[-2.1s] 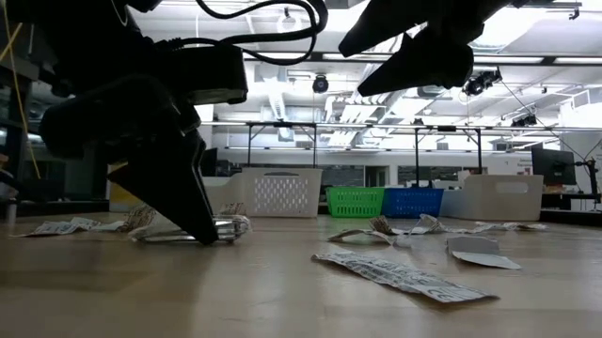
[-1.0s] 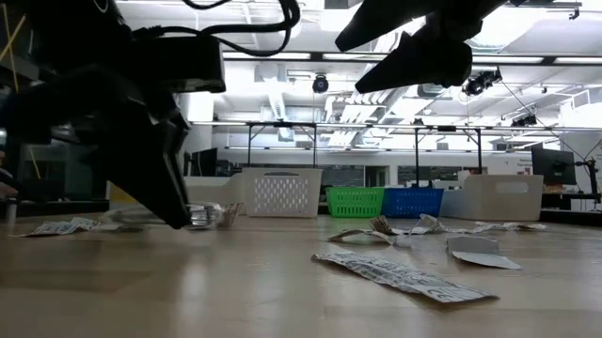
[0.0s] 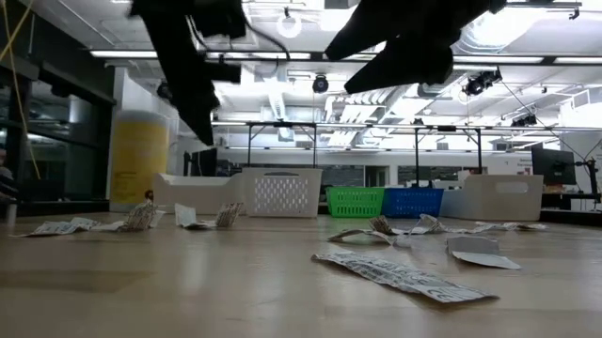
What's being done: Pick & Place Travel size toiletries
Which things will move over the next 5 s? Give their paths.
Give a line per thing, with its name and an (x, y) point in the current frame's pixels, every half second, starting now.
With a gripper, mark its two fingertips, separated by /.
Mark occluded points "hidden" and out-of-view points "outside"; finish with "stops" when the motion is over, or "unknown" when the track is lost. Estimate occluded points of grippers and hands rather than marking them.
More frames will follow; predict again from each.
silver nail clipper: (200, 146) (196, 176) (196, 182) hidden hidden hidden hidden hidden hidden hidden hidden
small white wrapper scrap: (513, 226) (513, 226) (513, 226) (513, 226) (513, 226) (513, 226) (515, 224) (512, 225) (509, 227) (387, 171) (369, 174)
robot's left gripper: (207, 143)/(208, 145) (204, 176)/(205, 177) (202, 183)/(207, 186) (217, 150)/(222, 151) (248, 122)/(250, 123) (244, 119)/(245, 119) (232, 110)/(232, 109) (230, 114)/(230, 114) (229, 115)/(229, 115) (226, 121)/(226, 121) (227, 121)/(226, 120)
robot's right gripper: (329, 57)/(347, 87) (325, 88)/(345, 107) (343, 121)/(366, 134) (396, 124)/(426, 136) (460, 153)/(504, 155) (473, 194)/(522, 192) (484, 223)/(537, 216) (494, 227)/(522, 223) (505, 226)/(506, 226) (390, 162)/(391, 162) (362, 162)/(362, 162)

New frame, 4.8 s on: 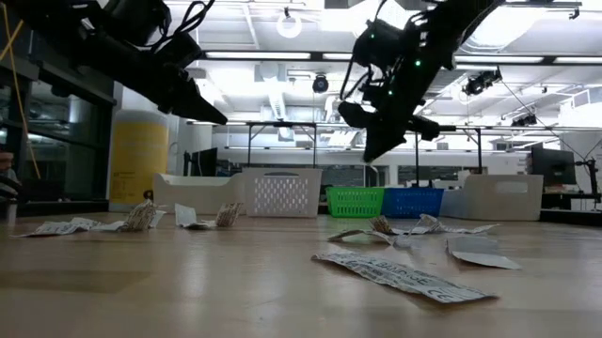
robot's right gripper: (368, 159)/(368, 159) (359, 178)/(361, 179) (355, 170)/(369, 174) (404, 172)/(419, 174) (433, 177)/(456, 182) (452, 193)/(492, 200) (476, 220)/(514, 225) (459, 226)/(496, 233) (457, 227)/(486, 233) (468, 231)/(478, 233) (474, 226)/(474, 226)

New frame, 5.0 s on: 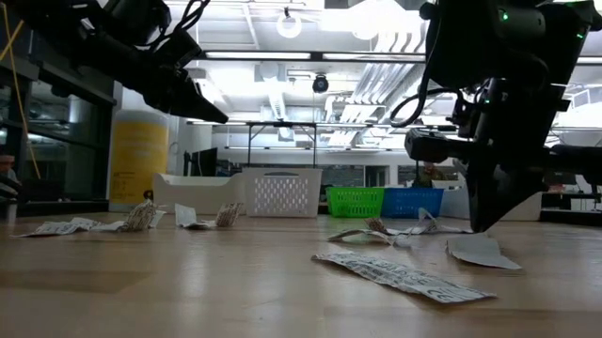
twisted white wrapper strip: (451, 224) (413, 201) (376, 177) (354, 177) hidden hidden hidden hidden hidden hidden hidden
crumpled printed wrapper: (397, 227) (397, 227) (397, 227) (397, 227) (397, 227) (397, 227) (397, 227) (397, 227) (397, 227) (416, 226) (413, 207)
robot's right gripper: (474, 226)/(474, 226) (422, 153)/(422, 153) (373, 139)/(373, 139) (364, 168)/(365, 168) (355, 162)/(369, 166) (366, 160)/(379, 167) (382, 162)/(399, 172) (414, 203)/(439, 209) (417, 227)/(445, 232) (439, 243)/(447, 244) (422, 216)/(422, 217)

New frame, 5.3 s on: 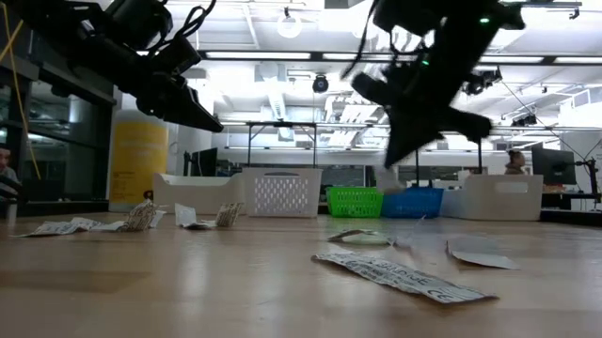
crumpled printed wrapper: (388, 179) (357, 154) (363, 176) hidden hidden hidden hidden hidden hidden hidden hidden
curved wrapper strip: (373, 237) (373, 237) (373, 237) (373, 237) (373, 237) (373, 237) (373, 237) (373, 237) (363, 218) (346, 184) (346, 170)
robot's right gripper: (388, 168)/(388, 168) (358, 140)/(358, 140) (361, 161)/(362, 161) (359, 162)/(370, 166) (411, 159)/(419, 168) (438, 172)/(416, 166) (436, 218)/(404, 201) (425, 238)/(392, 217) (403, 224)/(402, 223) (352, 164)/(352, 164) (357, 165)/(357, 165)

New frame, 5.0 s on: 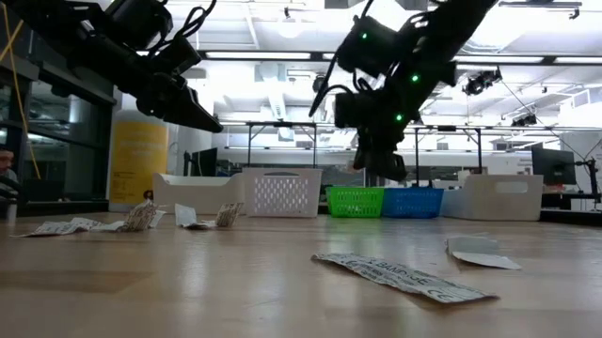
curved wrapper strip: (346, 170) (352, 185) hidden hidden hidden hidden hidden hidden hidden hidden hidden
folded white wrapper: (481, 252) (481, 252) (481, 252) (481, 252) (481, 252) (479, 251) (468, 247) (450, 239) (382, 185) (355, 162) (355, 164)
robot's right gripper: (357, 165)/(357, 165) (361, 176)/(361, 173) (357, 167)/(362, 156) (385, 181)/(390, 183) (456, 170)/(449, 186) (462, 206)/(450, 211) (476, 254)/(460, 248) (460, 262)/(459, 261) (372, 173)/(372, 173) (357, 155)/(357, 155) (359, 161)/(359, 161)

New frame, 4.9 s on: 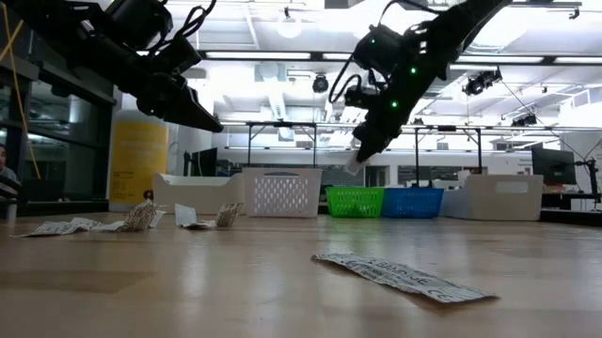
long printed bandage wrapper: (404, 277) (404, 277) (404, 277) (404, 277) (404, 277) (404, 275) (405, 271) (407, 262) (401, 244) (387, 213) (372, 182)
robot's right gripper: (360, 159)/(360, 159) (357, 161)/(360, 157) (347, 155)/(358, 152) (346, 148)/(341, 154) (353, 128)/(323, 135) (394, 227)/(329, 208) (420, 287)/(356, 256) (416, 294)/(392, 283) (391, 258)/(391, 258) (361, 191)/(361, 191) (365, 161)/(365, 161)

